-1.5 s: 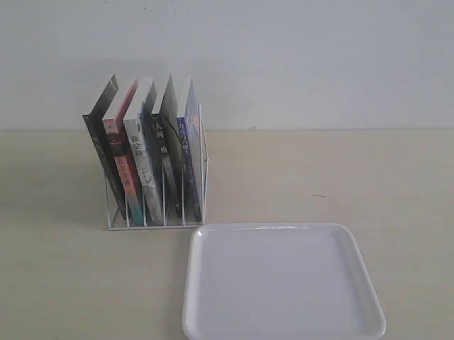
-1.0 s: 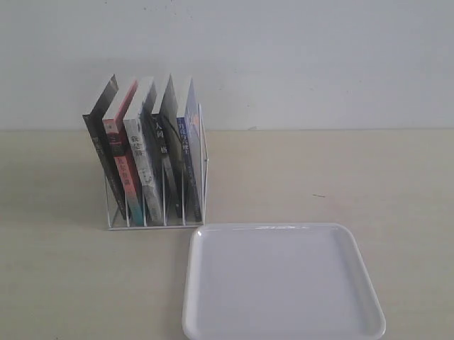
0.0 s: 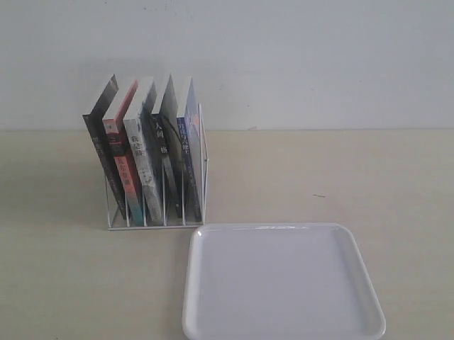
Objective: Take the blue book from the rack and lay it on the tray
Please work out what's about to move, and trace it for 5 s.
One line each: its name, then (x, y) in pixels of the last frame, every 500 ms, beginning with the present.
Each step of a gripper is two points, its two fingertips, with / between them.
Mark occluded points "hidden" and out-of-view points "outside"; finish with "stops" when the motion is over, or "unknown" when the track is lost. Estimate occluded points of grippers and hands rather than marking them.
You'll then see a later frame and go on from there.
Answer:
dark maroon book: (111, 143) (111, 143) (111, 143) (111, 143) (111, 143) (110, 143) (109, 144) (107, 144) (100, 101) (94, 77) (88, 60)
black gripper: outside outside outside (22, 48)/(0, 49) (84, 69)/(56, 70) (96, 83)/(73, 85) (109, 97)/(89, 100) (106, 96)/(91, 99) (94, 52)/(76, 51) outside outside

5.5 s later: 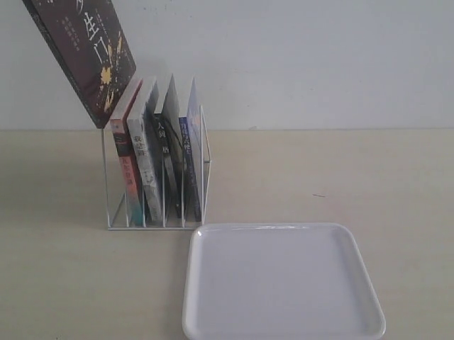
dark maroon book: (82, 44) (87, 50) (87, 50) (79, 55) (88, 74) (109, 120) (115, 138) (116, 144) stops
black gripper: outside outside outside outside outside (109, 68)/(93, 66) (116, 91)/(101, 91) (119, 89)/(102, 91) (122, 54)/(95, 56) (134, 73)/(108, 75) (138, 84)/(113, 86)

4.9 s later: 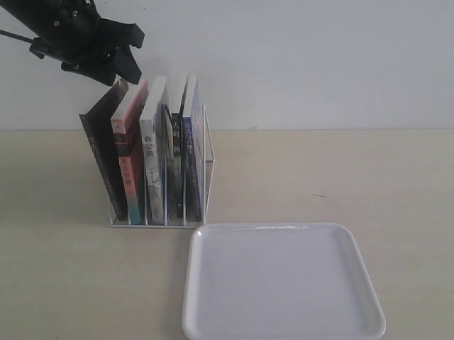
white and grey book: (155, 148) (155, 148) (155, 148) (155, 149) (154, 149) (153, 149) (151, 148) (148, 134) (144, 110) (146, 121) (149, 139)
black gripper: (138, 83)/(112, 85) (142, 90)/(116, 89) (164, 91)/(138, 91) (162, 104)/(138, 104) (161, 106)/(137, 107) (162, 110)/(137, 110) (158, 108)/(134, 106) (152, 91)/(129, 88) (147, 65)/(123, 63) (150, 76)/(126, 72) (154, 94)/(131, 90)

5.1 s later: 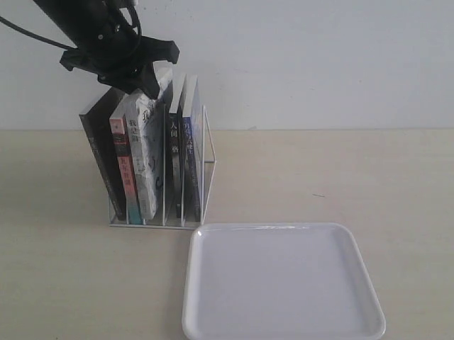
white and grey book: (150, 142) (149, 149) stops
black gripper: (155, 98)/(132, 93) (159, 89)/(137, 89) (179, 77)/(158, 81) (192, 88)/(172, 93) (196, 100)/(178, 105) (197, 101)/(179, 105) (187, 95)/(167, 99) (192, 84)/(172, 88) (202, 88)/(183, 93) (203, 108)/(186, 112) (195, 107)/(176, 110)

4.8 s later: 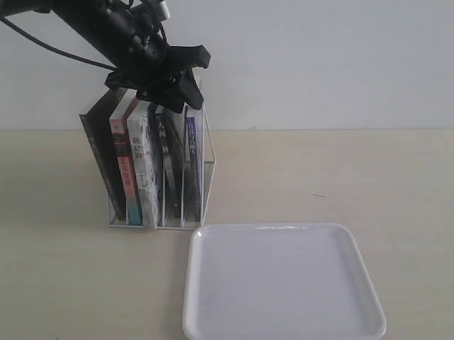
blue book: (195, 147) (190, 149) (190, 149) (190, 149) (190, 150) (191, 152) (187, 137) (181, 115) (163, 64) (150, 25) (144, 7)
black gripper: (200, 108)/(181, 113) (188, 105)/(170, 107) (190, 101)/(170, 102) (192, 106)/(170, 104) (194, 115)/(171, 112) (194, 123)/(172, 118) (189, 108)/(168, 101) (184, 96)/(165, 88) outside outside outside

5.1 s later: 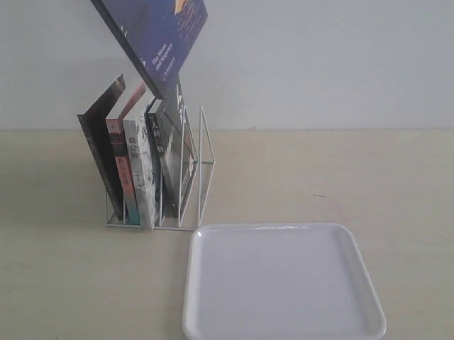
blue book: (148, 16) (175, 44) (202, 71) (230, 123) (259, 203) (279, 232) (296, 236) (297, 235) (297, 234) (299, 235) (300, 237)
black gripper: outside outside outside (189, 99)/(173, 107) (227, 179)/(212, 187) (251, 206)/(235, 214) (267, 206)/(249, 216) (268, 208)/(251, 216) (269, 209)/(252, 217) stops

